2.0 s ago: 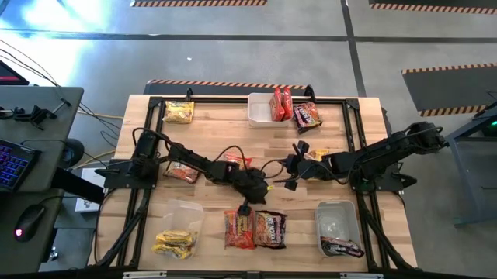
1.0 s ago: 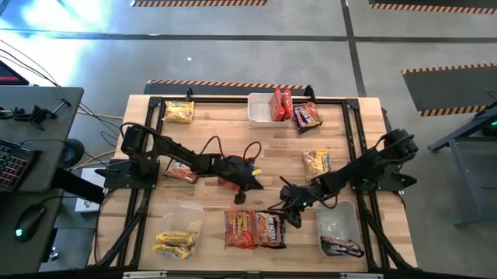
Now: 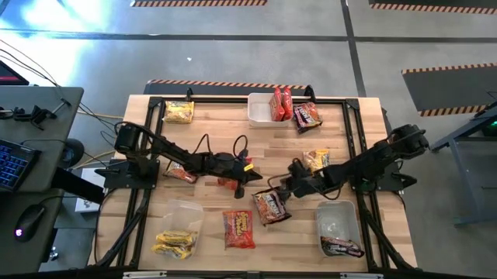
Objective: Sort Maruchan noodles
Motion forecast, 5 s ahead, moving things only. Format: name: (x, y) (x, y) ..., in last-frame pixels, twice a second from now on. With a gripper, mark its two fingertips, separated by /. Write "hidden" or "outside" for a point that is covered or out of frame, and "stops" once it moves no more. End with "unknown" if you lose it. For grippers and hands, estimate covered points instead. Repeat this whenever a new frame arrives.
black and orange noodle packet: (271, 207) (270, 203) (269, 198) (269, 191) (269, 175) (271, 172) (273, 171) (272, 168) (271, 168) (269, 170) (268, 172)
robot's left gripper: (262, 178)/(262, 178) (260, 184)/(260, 184) (259, 185)/(259, 185) (257, 186)/(257, 186) (257, 188)/(257, 191) (264, 187)/(264, 195) (273, 186)/(272, 194) (276, 181)/(276, 185) (273, 182)/(273, 182) (274, 177)/(274, 177) (274, 177)/(274, 177)
robot's right gripper: (279, 181)/(279, 181) (279, 194)/(280, 192) (266, 207)/(266, 207) (266, 185)/(266, 185) (267, 160)/(267, 160) (275, 163)/(275, 163) (280, 164)/(280, 163) (278, 172)/(281, 164) (284, 183)/(285, 173) (281, 185)/(283, 169) (269, 181)/(272, 166)

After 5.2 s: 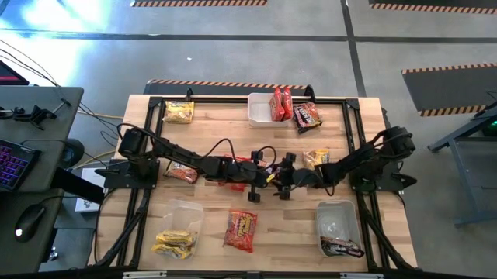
black and orange noodle packet: (268, 172) (269, 173) (278, 170) (302, 168) (316, 193) (330, 218) (342, 237) hidden hidden (342, 243) (342, 243)
robot's left gripper: (274, 177)/(274, 177) (274, 178)/(274, 180) (262, 170)/(262, 176) (244, 154)/(245, 160) (244, 155)/(245, 160) (244, 155)/(245, 160) (244, 155)/(245, 161) (244, 155)/(245, 161) (244, 155)/(245, 161) (244, 158)/(244, 164) (240, 165)/(240, 171)
robot's right gripper: (267, 180)/(269, 167) (268, 176)/(269, 171) (273, 175)/(273, 172) (295, 184)/(296, 180) (332, 221)/(333, 217) (338, 235)/(339, 231) (341, 236)/(342, 230) (347, 253)/(348, 243) (349, 248)/(351, 238) (298, 207)/(298, 206) (274, 176)/(274, 175)

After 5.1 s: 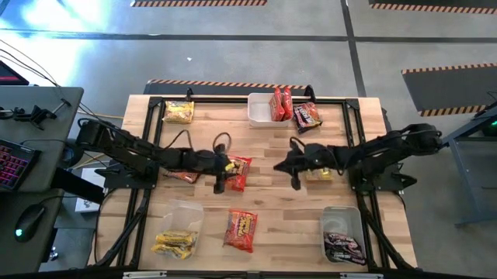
red noodle packet: (237, 173) (238, 172) (240, 172) (240, 171) (241, 169) (241, 173) (241, 173) (240, 170) (238, 156) (252, 120) (268, 104)
robot's left gripper: (239, 168)/(239, 174) (232, 177)/(232, 186) (238, 180)/(237, 186) (237, 184)/(237, 184) (241, 176)/(241, 176) (243, 179)/(243, 179) (243, 180)/(243, 180) (243, 181)/(243, 181) (236, 170)/(237, 174) (223, 151)/(223, 151) (219, 143)/(219, 144)
robot's right gripper: (273, 170)/(273, 169) (273, 162)/(273, 162) (273, 162)/(273, 162) (273, 163)/(273, 162) (262, 168)/(266, 169) (241, 169)/(244, 175) (237, 172)/(242, 177) (239, 173)/(240, 175) (239, 162)/(238, 161) (246, 128)/(247, 126) (271, 97)/(275, 95)

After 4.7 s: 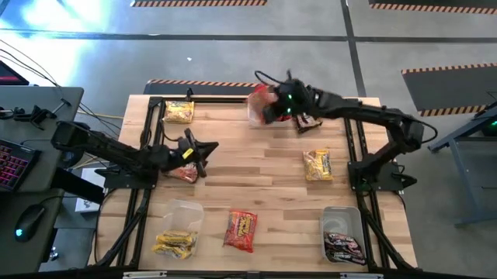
red noodle packet: (262, 102) (272, 105) stops
robot's right gripper: (262, 109)/(266, 107) (271, 98)/(275, 97) (271, 101)/(275, 101) (270, 103)/(274, 103) (270, 103)/(274, 103) (268, 101)/(277, 99) (267, 94)/(276, 92) (262, 101)/(262, 101) (268, 98)/(269, 98) (265, 89)/(265, 89) (268, 112)/(268, 112)

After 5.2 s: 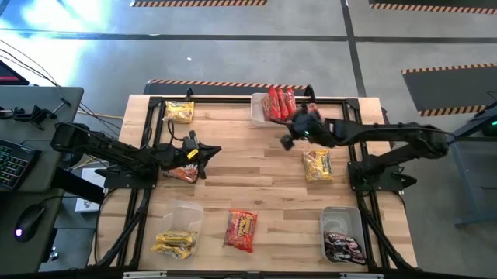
yellow noodle packet: (318, 165) (318, 165) (305, 166) (295, 168) (293, 169) (274, 169) (272, 171) (271, 173) (269, 174) stops
robot's left gripper: (221, 149)/(221, 149) (223, 152)/(223, 153) (223, 152)/(223, 152) (223, 152)/(223, 152) (228, 155)/(228, 156) (249, 171)/(249, 171) (264, 181)/(263, 187) (266, 177)/(266, 184) (264, 179)/(262, 185) (262, 181)/(262, 184) (259, 178)/(259, 178)
robot's right gripper: (285, 123)/(285, 123) (318, 148)/(318, 148) (306, 163)/(306, 163) (302, 161)/(302, 161) (303, 173)/(303, 173) (293, 169)/(293, 169) (296, 155)/(296, 155) (293, 156)/(293, 156) (279, 165)/(279, 165) (277, 166)/(277, 166) (282, 168)/(283, 167)

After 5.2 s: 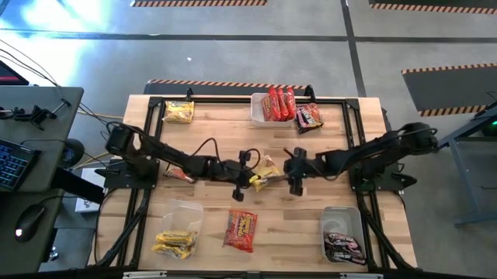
yellow noodle packet: (265, 173) (264, 173) (264, 173) (264, 173) (264, 172) (264, 173) (261, 175) (250, 175) (239, 175) hidden hidden
robot's left gripper: (260, 177)/(260, 177) (257, 184)/(257, 186) (257, 180)/(255, 186) (255, 184)/(255, 184) (257, 181)/(257, 181) (259, 181)/(259, 181) (258, 180)/(258, 180) (249, 169)/(249, 171) (236, 174)/(238, 184) (236, 172)/(241, 184) (234, 164)/(238, 178)
robot's right gripper: (282, 177)/(283, 169) (278, 183)/(278, 167) (275, 182)/(276, 166) (275, 184)/(276, 167) (276, 183)/(276, 167) (272, 177)/(273, 163) (270, 171)/(271, 169) (261, 172)/(261, 172) (248, 172)/(248, 172) (245, 167)/(245, 167) (244, 168)/(244, 168)

